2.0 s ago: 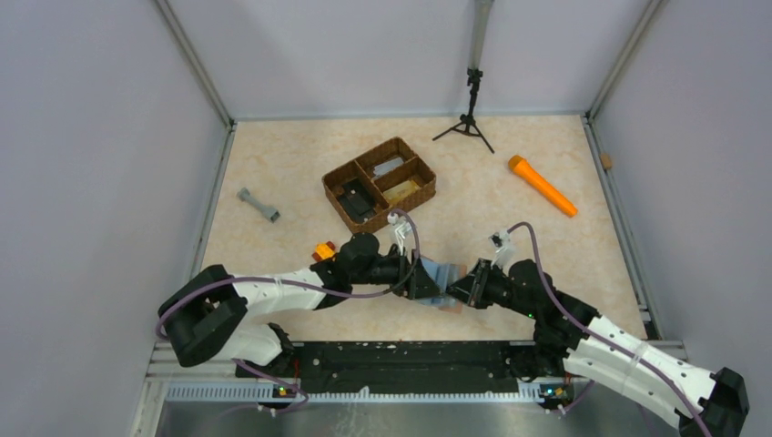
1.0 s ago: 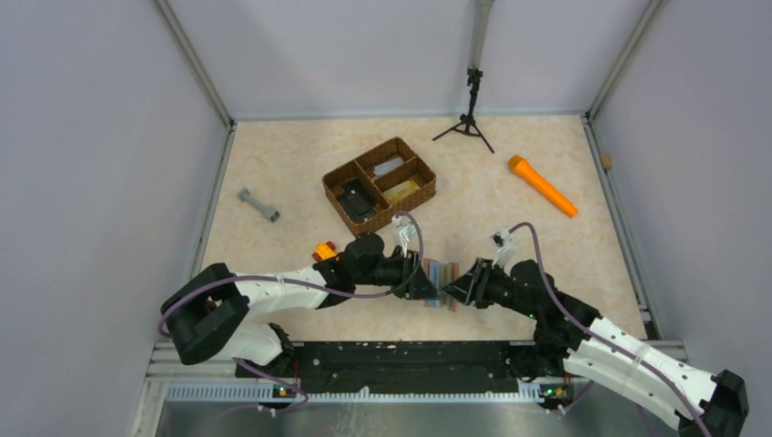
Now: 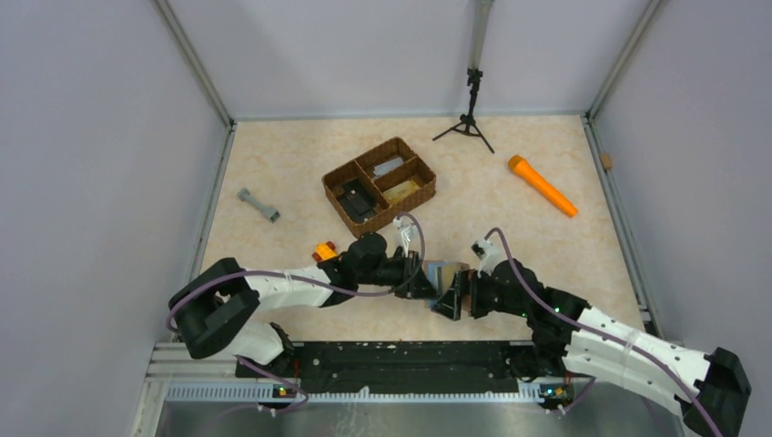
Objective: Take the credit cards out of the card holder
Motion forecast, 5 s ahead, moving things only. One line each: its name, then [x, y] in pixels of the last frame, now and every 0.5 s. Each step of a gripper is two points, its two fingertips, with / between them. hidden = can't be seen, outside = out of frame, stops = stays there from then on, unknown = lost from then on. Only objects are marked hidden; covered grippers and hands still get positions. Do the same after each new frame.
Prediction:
robot's left gripper: [440, 296]/[441, 297] [441, 295]/[443, 295] [441, 298]/[442, 298] [441, 298]/[443, 299] [436, 294]/[446, 296] [431, 293]/[441, 296] [430, 290]/[434, 291] [428, 291]/[429, 291] [420, 278]/[422, 279] [412, 288]/[413, 288] [414, 292]/[415, 292]
robot's right gripper: [433, 307]/[454, 302] [434, 305]/[457, 298] [438, 303]/[458, 298] [437, 304]/[453, 300] [438, 304]/[451, 301] [441, 299]/[452, 297] [440, 296]/[451, 293] [440, 295]/[457, 293] [437, 291]/[460, 291] [444, 288]/[462, 289] [439, 282]/[447, 282]

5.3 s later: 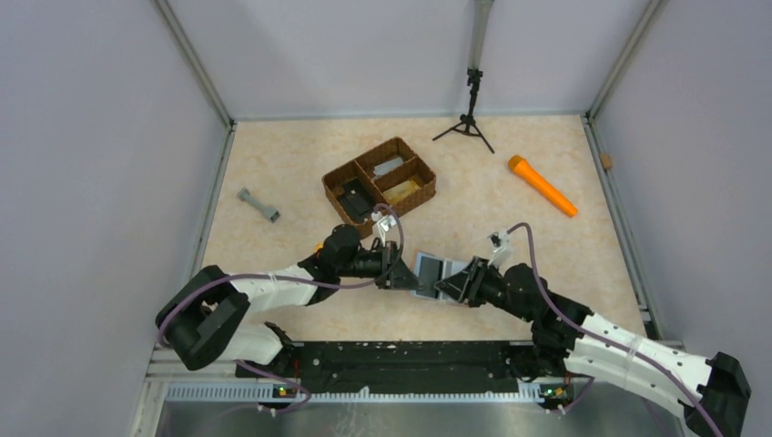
brown card holder with blue sleeves: [442, 278] [447, 275] [452, 273] [449, 273] [451, 272] [449, 272] [450, 272] [448, 274] [444, 273] [443, 272] [426, 258]
black credit card: [429, 276] [434, 273] [438, 270] [437, 272] [438, 269] [437, 269] [437, 269] [437, 273] [440, 273] [440, 273] [448, 265]
robot's left gripper: [424, 287]/[425, 287] [428, 283]/[428, 283] [430, 281]/[430, 281] [428, 283]/[428, 283] [427, 282]/[427, 282] [427, 281]/[427, 281] [427, 282]/[427, 282] [426, 282]/[425, 282] [424, 282]/[424, 282] [424, 281]/[424, 281] [412, 270]/[412, 270]
robot's right gripper: [436, 284]/[441, 284] [438, 279]/[440, 280] [446, 278]/[446, 278] [447, 276]/[447, 277] [451, 273]/[451, 273] [452, 272]/[452, 273] [449, 272]/[449, 272] [449, 274]/[449, 274] [452, 276]/[452, 276] [450, 276]/[450, 276] [457, 271]/[457, 271]

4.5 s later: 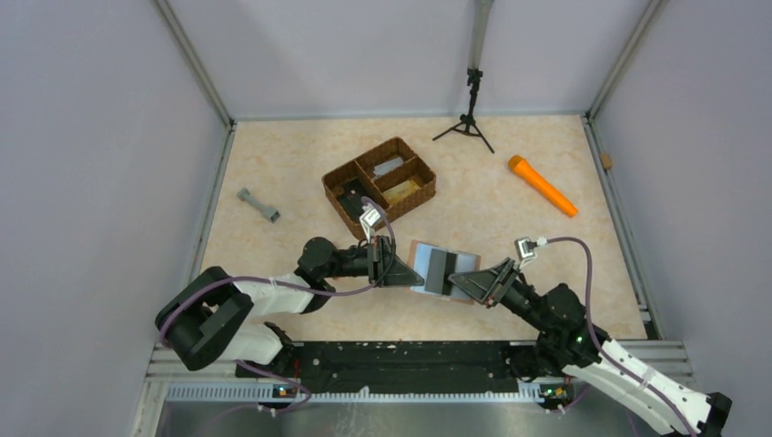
brown card holder with blue sleeves: [443, 272] [426, 258] [383, 244] [338, 230] [299, 217] [306, 217] [332, 224] [372, 232] [387, 238] [396, 254] [405, 270]
black credit card: [440, 273] [448, 265] [422, 238] [392, 209] [365, 185] [356, 200] stops
robot's left gripper: [424, 281]/[424, 281] [411, 269]/[411, 269] [361, 237]/[361, 237] [308, 234]/[308, 234] [302, 235]/[302, 235] [307, 233]/[307, 233] [330, 240]/[330, 240] [364, 249]/[364, 249] [370, 253]/[370, 253] [377, 260]/[377, 260] [369, 265]/[379, 265]
robot's right gripper: [450, 276]/[450, 276] [457, 271]/[457, 271] [449, 239]/[449, 239] [385, 206]/[385, 206] [356, 179]/[356, 179] [343, 192]/[361, 185] [365, 197]/[390, 188] [409, 233]/[429, 226] [415, 244]/[426, 241] [427, 251]/[427, 251] [430, 265]/[430, 265]

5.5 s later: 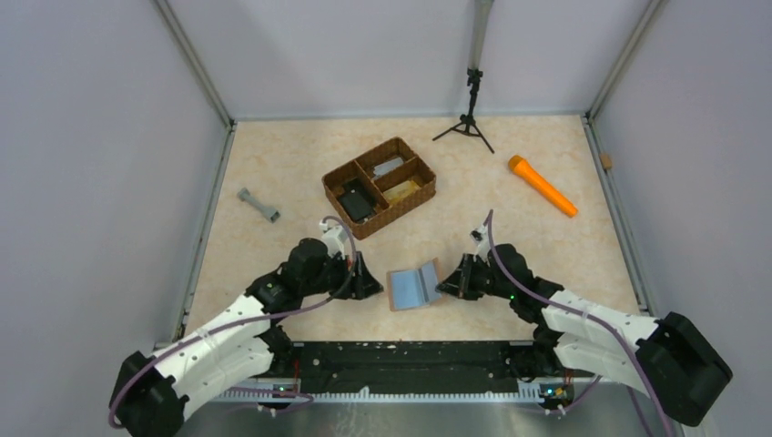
robot's left gripper: [363, 286]/[382, 287] [398, 286]/[414, 289] [413, 292]/[415, 292] [417, 292]/[417, 292] stops

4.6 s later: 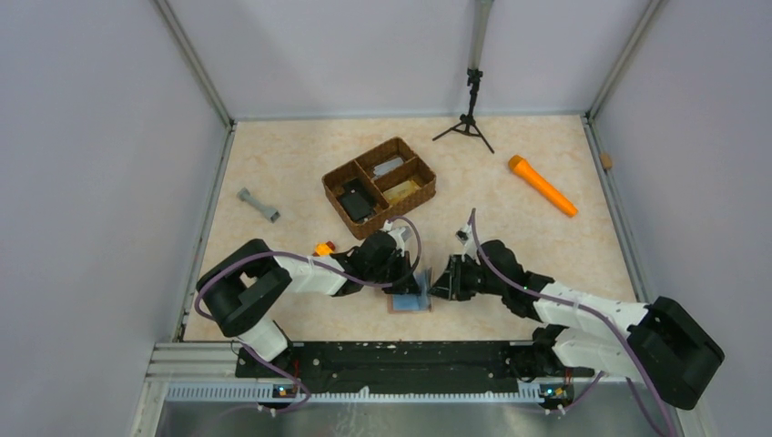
brown card holder with blue sleeves: [409, 292] [412, 291] [418, 286] [421, 281] [420, 279] [418, 275] [418, 270] [422, 262] [427, 250] [424, 244] [418, 248]
silver credit card: hidden hidden hidden hidden [417, 281] [415, 277] [414, 272] [414, 264] [416, 250] [413, 244] [406, 249]
robot's left gripper: [422, 293]/[422, 293] [421, 293]/[421, 293] [409, 290]/[414, 291] [371, 293]/[395, 294] [384, 282]/[404, 282] [387, 277]/[410, 278] [388, 274]/[411, 276] [375, 274]/[397, 274] [380, 266]/[397, 268] [393, 261]/[403, 265] [391, 256]/[398, 262]
robot's right gripper: [428, 292]/[431, 291] [432, 300]/[438, 299] [437, 290]/[437, 290] [440, 280]/[441, 280] [440, 282]/[440, 282] [438, 279]/[438, 279] [436, 279]/[436, 279] [437, 272]/[438, 272] [444, 260]/[444, 260] [439, 259]/[440, 259] [435, 261]/[435, 261]

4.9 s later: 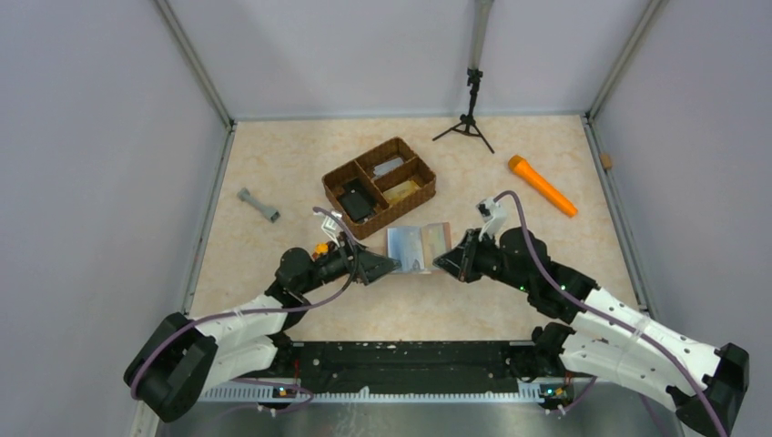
robot's right gripper: [436, 261]/[436, 261] [432, 262]/[433, 262] [431, 258]/[453, 254] [426, 257]/[434, 255] [416, 265]/[424, 263] [416, 257]/[421, 255] [417, 256]/[419, 256] [426, 253]/[426, 253] [420, 255]/[422, 254] [420, 255]/[420, 255] [431, 251]/[431, 251]

